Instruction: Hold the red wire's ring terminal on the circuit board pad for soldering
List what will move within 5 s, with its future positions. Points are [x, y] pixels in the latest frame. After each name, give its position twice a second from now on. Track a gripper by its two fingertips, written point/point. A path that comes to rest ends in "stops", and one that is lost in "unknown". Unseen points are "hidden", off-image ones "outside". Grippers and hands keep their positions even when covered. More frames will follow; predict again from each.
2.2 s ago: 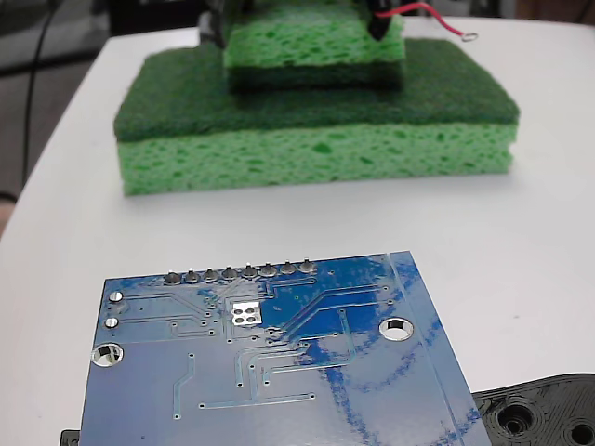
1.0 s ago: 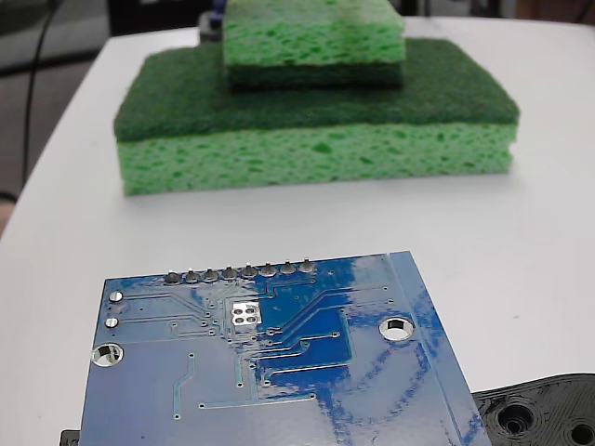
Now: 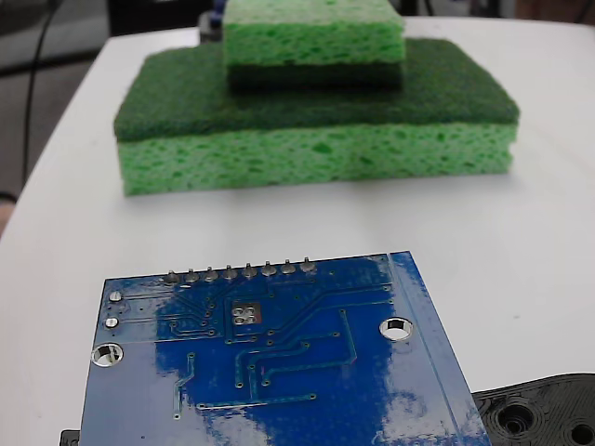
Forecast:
red wire with ring terminal: hidden [343, 44] [247, 153] [244, 157] [245, 181] [230, 205] [225, 221] [224, 228] stops
metal soldering iron: hidden hidden hidden hidden hidden hidden hidden hidden [416, 281] [418, 304] [419, 304]
black gripper: outside [258, 28]/[83, 12] [201, 108]/[30, 44] [197, 98]/[28, 25] [198, 120]/[28, 38] [187, 143]/[23, 54] [183, 157]/[17, 67] [182, 165]/[14, 73] [181, 169]/[13, 75] stops

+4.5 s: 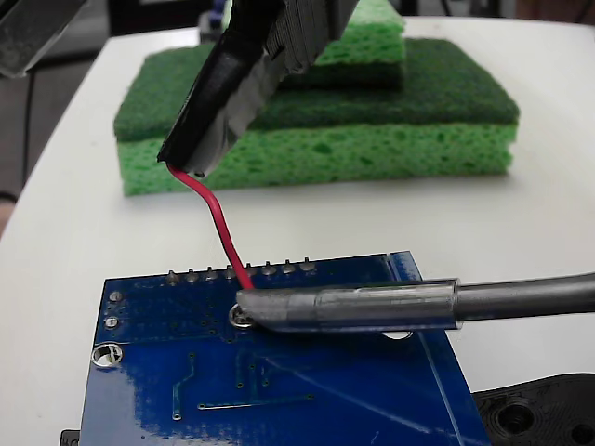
red wire with ring terminal: [223, 232] [223, 232] [223, 232] [229, 210] [263, 102] hidden hidden hidden hidden [392, 7] [395, 11]
black gripper: [181, 169]/[13, 75] [181, 170]/[13, 76] [181, 169]/[13, 76] [185, 151]/[13, 67] [205, 63]/[14, 26] outside outside outside outside [345, 32]/[190, 40] [349, 35]/[194, 42]

